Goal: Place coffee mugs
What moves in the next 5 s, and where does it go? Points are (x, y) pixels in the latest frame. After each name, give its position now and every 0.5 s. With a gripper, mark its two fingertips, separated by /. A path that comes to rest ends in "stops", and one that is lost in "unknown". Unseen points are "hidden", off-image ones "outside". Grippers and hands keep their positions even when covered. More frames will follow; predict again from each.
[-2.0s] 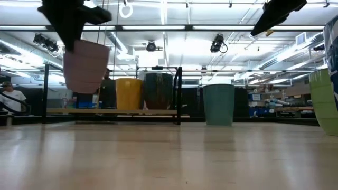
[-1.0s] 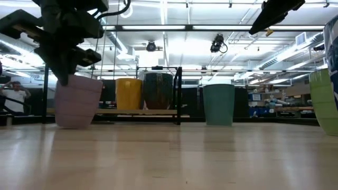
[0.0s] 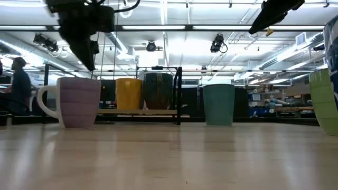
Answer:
robot's left gripper: (94, 70)/(92, 66) (97, 77)/(101, 73) (52, 57)/(47, 50) (34, 81)/(29, 78) (42, 100)/(39, 102) (52, 95)/(52, 97) (39, 94)/(38, 96) (71, 65)/(73, 63) (86, 83)/(90, 82) (89, 94)/(93, 94) (86, 95)/(87, 95)
robot's right gripper: (253, 28)/(250, 33) (252, 27)/(249, 32) (253, 27)/(249, 32) (249, 27)/(246, 31) (247, 27)/(244, 31) stops

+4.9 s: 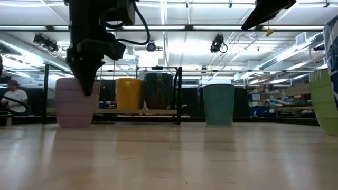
pink ribbed mug: (76, 102) (62, 87) (90, 76) (100, 82) (108, 86) (111, 90) (110, 93) stops
robot's left gripper: (88, 95)/(89, 95) (57, 75)/(57, 75) (81, 70)/(81, 70) (95, 75)/(95, 75) (108, 78)/(107, 78) (108, 86)/(108, 86) (108, 87)/(108, 87) (107, 90)/(107, 90) (110, 90)/(108, 90) (113, 90)/(109, 90) (113, 82)/(110, 82)
robot's right gripper: (246, 25)/(243, 29) (246, 25)/(243, 30) (245, 24)/(242, 29) (243, 25)/(241, 30) (241, 27)/(239, 32) (241, 27)/(239, 32) (238, 24)/(237, 29) stops

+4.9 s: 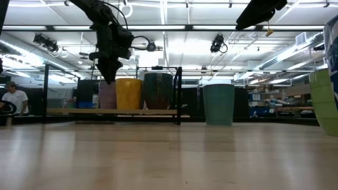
robot's left gripper: (113, 85)/(110, 84) (114, 71)/(111, 72) (124, 59)/(123, 59) (134, 51)/(131, 47) (133, 67)/(129, 63) (130, 67)/(126, 64) (143, 27)/(144, 23) (141, 36)/(143, 32) (139, 45)/(141, 41) (139, 46)/(141, 42) (138, 48)/(139, 44)
robot's right gripper: (237, 24)/(237, 29) (237, 24)/(237, 29) (236, 24)/(234, 28) (236, 24)/(234, 29) (237, 23)/(235, 29) (234, 31)/(232, 37) (221, 47)/(222, 50) (217, 71)/(220, 71) (217, 77)/(220, 77) (218, 92)/(218, 89) (220, 92)/(219, 92)

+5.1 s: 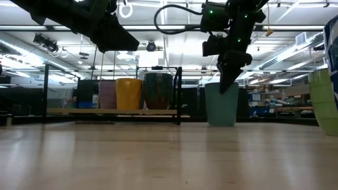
plain teal mug: (221, 104) (209, 90) (174, 86) (150, 85) (142, 92) (146, 97) stops
robot's left gripper: (138, 48)/(139, 44) (137, 43)/(138, 39) (127, 33)/(127, 27) (116, 28)/(116, 22) (112, 36)/(112, 30) (112, 38)/(112, 32) (111, 39)/(111, 34) (110, 40)/(109, 34) (113, 49)/(110, 42) (121, 48)/(120, 41) (135, 49)/(135, 42)
robot's right gripper: (220, 92)/(220, 92) (212, 75)/(211, 75) (178, 62)/(178, 63) (146, 66)/(146, 67) (149, 74)/(147, 74) (155, 78)/(154, 79) (155, 82)/(150, 83) (154, 65)/(148, 65) (175, 40)/(173, 41) (193, 38)/(192, 40) (211, 46)/(209, 47)

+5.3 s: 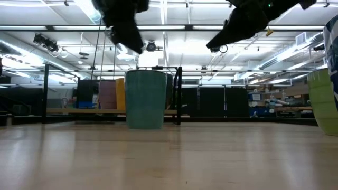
plain teal mug: (146, 99) (146, 99) (146, 99) (146, 99) (146, 99) (120, 85) (94, 71) (68, 56) (79, 62) (82, 70) (82, 80)
robot's left gripper: (142, 54)/(143, 47) (151, 62)/(153, 56) (158, 61)/(161, 56) (157, 74)/(160, 70) (151, 85)/(152, 83) (120, 84)/(119, 84) (94, 68)/(92, 68) (68, 43)/(67, 42) (83, 52)/(82, 52) (87, 59)/(86, 59) (85, 73)/(85, 73)
robot's right gripper: (208, 45)/(207, 46) (209, 38)/(208, 40) (213, 29)/(211, 32) (213, 30)/(211, 33) (213, 31)/(212, 33) stops

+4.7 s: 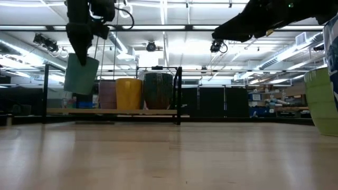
plain teal mug: (81, 74) (82, 83) (85, 83) (84, 84) (87, 86) (86, 92) (86, 93) stops
robot's left gripper: (84, 66)/(84, 66) (86, 75)/(86, 75) (88, 76)/(88, 76) (88, 76)/(89, 76) (90, 78)/(90, 78) (91, 83)/(91, 83) stops

